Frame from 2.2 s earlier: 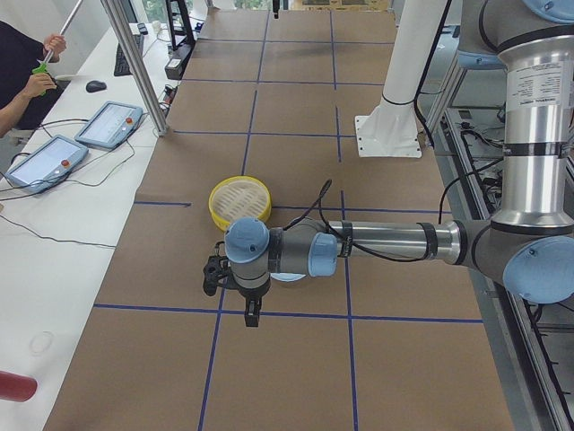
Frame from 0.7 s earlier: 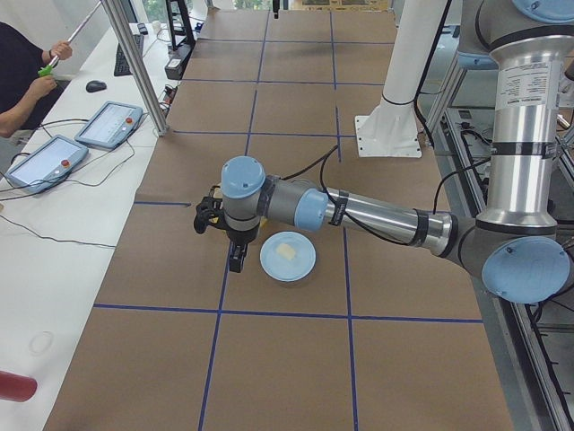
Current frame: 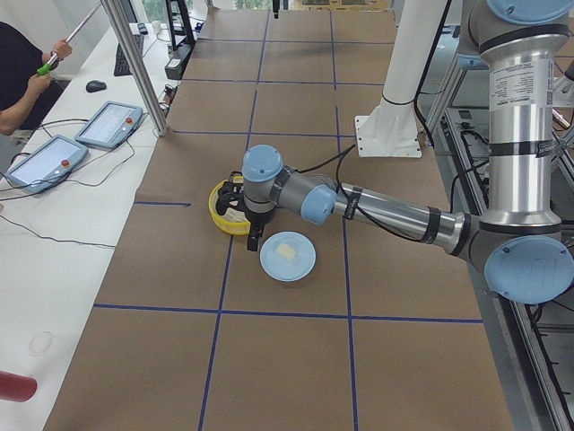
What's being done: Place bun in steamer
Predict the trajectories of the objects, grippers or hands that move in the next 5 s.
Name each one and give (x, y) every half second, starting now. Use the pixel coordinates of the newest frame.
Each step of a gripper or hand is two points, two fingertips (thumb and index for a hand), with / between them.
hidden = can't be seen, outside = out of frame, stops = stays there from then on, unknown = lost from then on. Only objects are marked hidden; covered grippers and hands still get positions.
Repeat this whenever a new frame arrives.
pale cream bun: (286, 251) (286, 251) (286, 251) (286, 251) (286, 251) (286, 251) (286, 251) (286, 251) (286, 250) (286, 244) (283, 228)
metal reacher tool with green handle: (78, 30) (81, 31) (71, 31) (53, 30) (40, 36) (55, 85) (71, 135) (80, 163) stops
human hand on the left: (44, 75)/(50, 78) (50, 70)/(56, 75) (49, 72)/(56, 79) (43, 77)/(52, 86) (40, 83)/(49, 93) (46, 90)/(56, 100) (52, 97)/(63, 107) (56, 101)/(66, 111) stops
human hand on the right: (65, 40)/(70, 47) (70, 40)/(74, 45) (63, 45)/(65, 51) (49, 54)/(49, 60) (37, 61)/(35, 67) outside outside outside outside outside outside
robot's left gripper: (260, 249)/(267, 223) (271, 258)/(277, 234) (277, 263)/(281, 241) (278, 263)/(282, 241) (282, 263)/(286, 241) (285, 263)/(289, 242) (286, 261)/(289, 247) (287, 258)/(288, 250) (286, 255)/(288, 250) (290, 252)/(291, 247) (288, 236)/(288, 230)

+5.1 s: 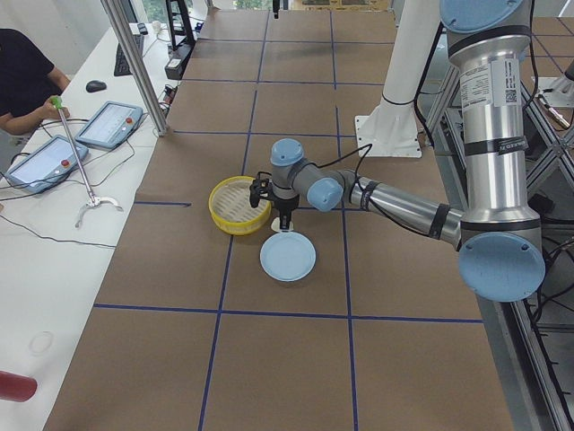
pale cream bun: (283, 225) (264, 202) (247, 181) (249, 189) (249, 195) (248, 199) stops
robot's left gripper: (285, 233)/(286, 227) (261, 198)/(261, 193) (250, 185)/(251, 180) (251, 195)/(252, 191) (250, 203)/(251, 199) (249, 206)/(250, 199) (247, 208)/(249, 191) (230, 194)/(235, 175) (212, 201)/(224, 180) (207, 264)/(222, 238) (236, 308)/(249, 279)

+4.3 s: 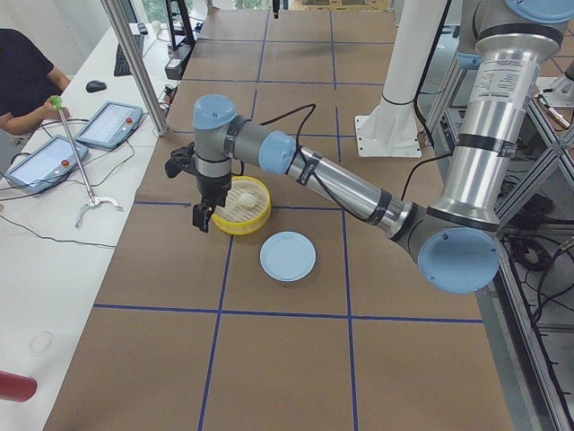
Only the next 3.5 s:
robot's left gripper: (205, 228)/(221, 205) (224, 293)/(238, 265) (241, 316)/(252, 285) (244, 323)/(254, 291) (248, 314)/(257, 282) stops

